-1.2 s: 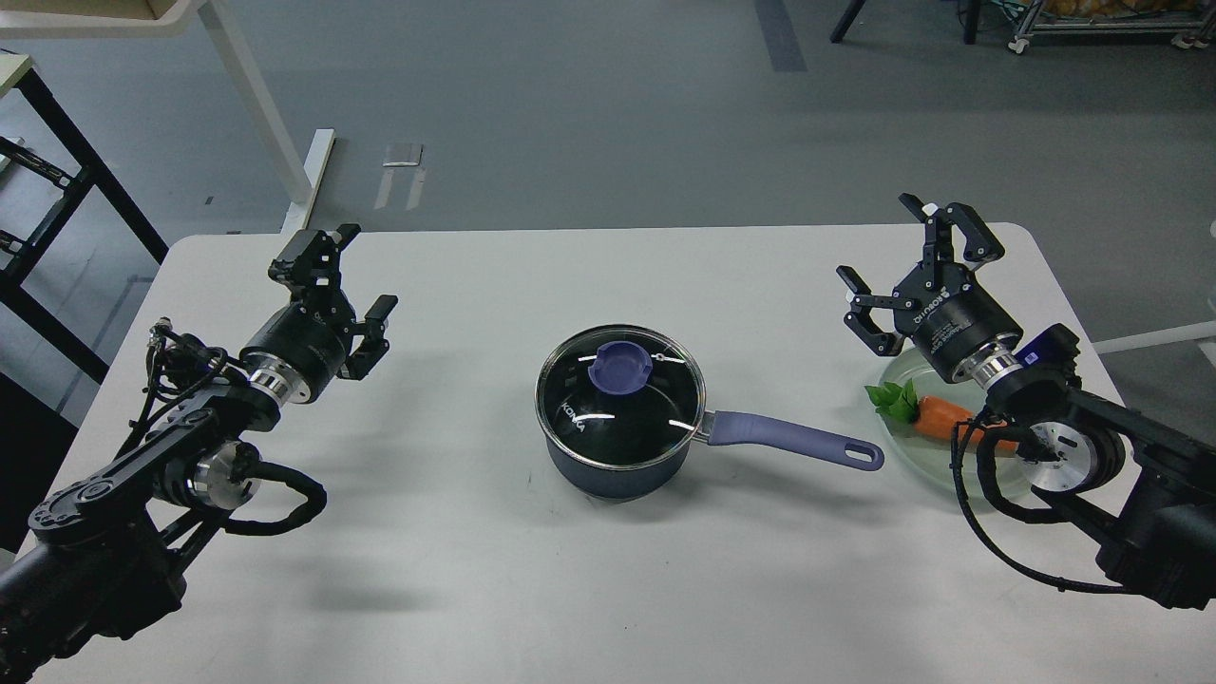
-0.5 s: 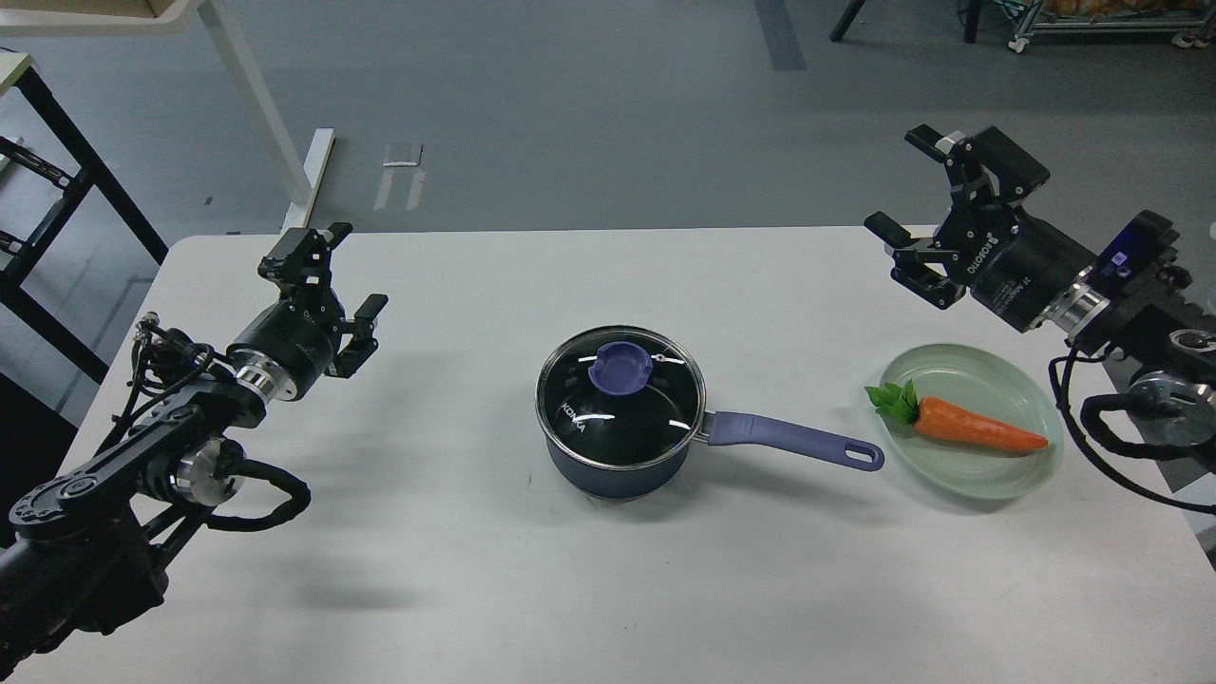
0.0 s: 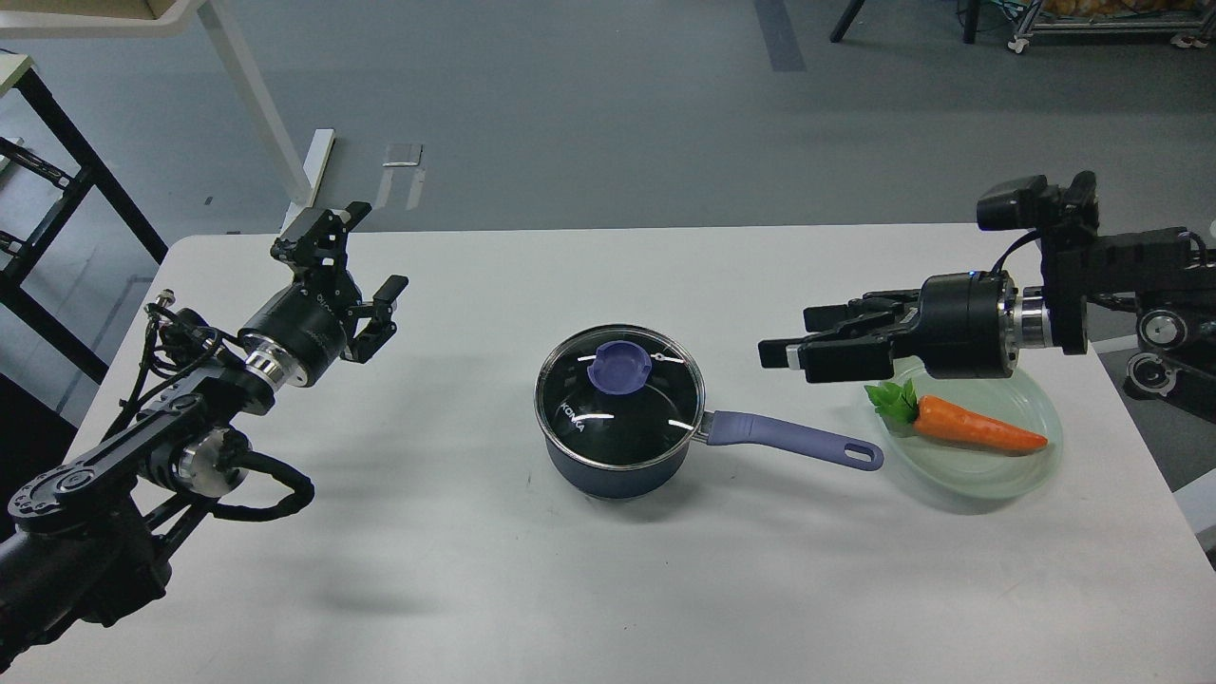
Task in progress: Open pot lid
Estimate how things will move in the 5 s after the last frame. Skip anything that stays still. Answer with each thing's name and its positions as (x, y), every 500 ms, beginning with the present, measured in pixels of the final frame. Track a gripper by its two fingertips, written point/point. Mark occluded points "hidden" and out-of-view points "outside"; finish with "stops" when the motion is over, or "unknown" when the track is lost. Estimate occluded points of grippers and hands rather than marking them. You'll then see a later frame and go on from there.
glass lid with blue knob: (619, 395) (619, 395) (619, 395) (620, 396) (621, 397) (624, 397) (625, 397) (625, 397) (625, 397) (628, 393) (567, 369)
robot's left gripper: (358, 206)/(394, 273) (363, 197)/(401, 265) (366, 196)/(403, 264) (366, 196)/(403, 264) (384, 189)/(413, 257) (586, 240)/(543, 236) (636, 381)/(604, 307) (643, 397)/(613, 324) (656, 401)/(627, 333) (663, 382)/(650, 353) (622, 320)/(607, 290)
robot's right gripper: (764, 357)/(804, 326) (755, 479)/(778, 408) (762, 481)/(781, 409) (765, 474)/(776, 430) (767, 468)/(773, 441) (767, 468)/(773, 444) stops

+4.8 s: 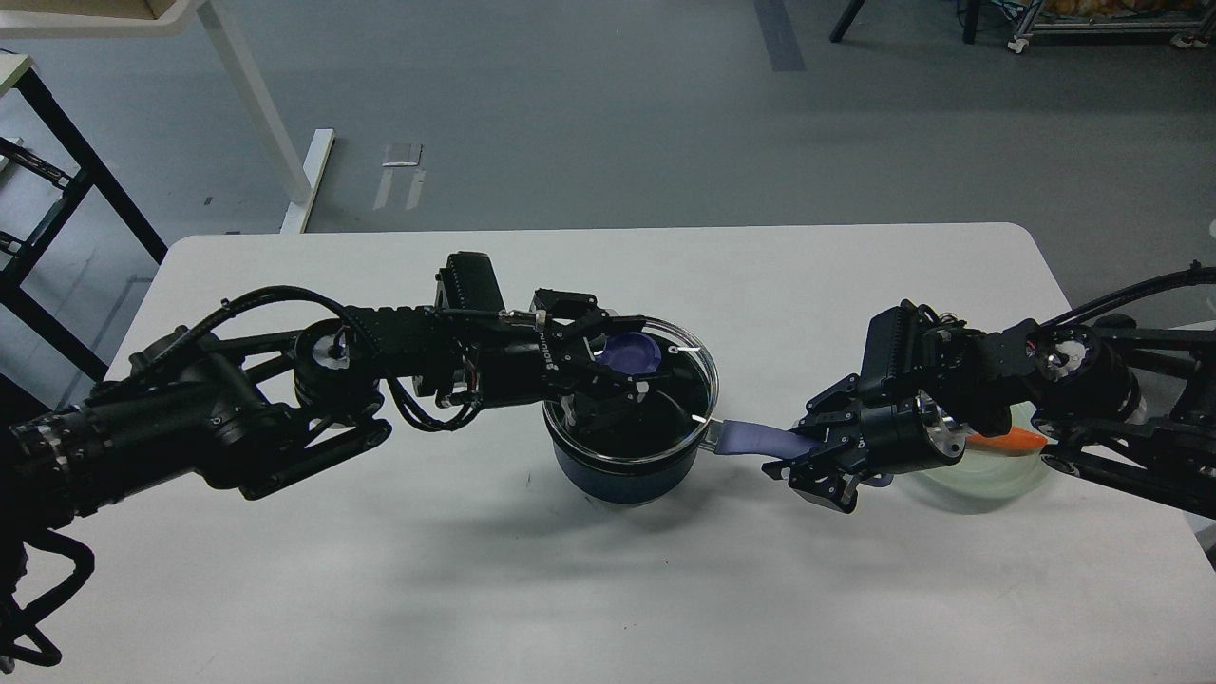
glass lid with blue knob: (631, 389) (419, 323) (310, 440) (302, 449) stops
robot's left gripper: (657, 360)/(643, 329) (442, 299)/(423, 270) (335, 411)/(313, 387) (331, 425)/(296, 393) (332, 438)/(281, 391) (305, 217)/(261, 239) (271, 133)/(299, 206) (285, 174)/(326, 245) (288, 177)/(327, 248) (293, 178)/(333, 249) (340, 213)/(378, 281)
robot's right gripper: (770, 475)/(777, 450) (770, 477)/(776, 451) (771, 476)/(777, 451) (771, 476)/(777, 451) (771, 476)/(777, 451) (771, 476)/(778, 450) (771, 483)/(780, 447) (769, 495)/(790, 426) (762, 335)/(801, 289) (873, 42)/(860, 122) (869, 132)/(822, 200)

